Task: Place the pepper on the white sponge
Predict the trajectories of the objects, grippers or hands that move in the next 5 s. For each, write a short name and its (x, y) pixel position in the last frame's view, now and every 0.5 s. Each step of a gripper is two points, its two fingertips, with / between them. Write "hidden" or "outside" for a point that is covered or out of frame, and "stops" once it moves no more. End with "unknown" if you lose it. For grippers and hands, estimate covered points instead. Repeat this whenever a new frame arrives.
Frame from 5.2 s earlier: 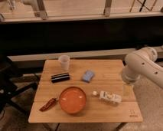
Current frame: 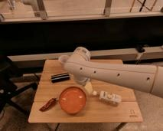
robot's right gripper: (89, 92)/(75, 80) (85, 92)/(69, 81) (81, 92)/(65, 82) (77, 92)/(60, 84) (73, 93)/(56, 87) (70, 93)/(52, 89) (68, 94)/(50, 91) (66, 96)/(48, 94) (65, 98)/(46, 98) (64, 100)/(45, 100) (63, 100)/(45, 101)

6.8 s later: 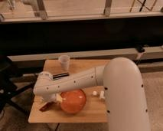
robot's right gripper: (60, 103)/(42, 104) (60, 103)/(42, 103) (59, 103)/(41, 101) (57, 104)/(38, 101) (54, 106)/(36, 102) (53, 108)/(37, 101) (55, 107)/(40, 99) (55, 108)/(40, 100) (54, 108)/(41, 101) (50, 106)/(46, 104) (48, 105)/(47, 104)

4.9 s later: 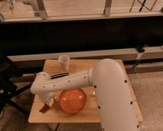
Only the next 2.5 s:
red chili pepper: (47, 105) (46, 103) (45, 100) (46, 93) (49, 86) (51, 81)
robot's right gripper: (48, 105)/(47, 104) (47, 104)/(45, 103) (46, 101)/(45, 100) (48, 94)/(47, 93) (51, 87)/(49, 86) (54, 81)/(52, 81)

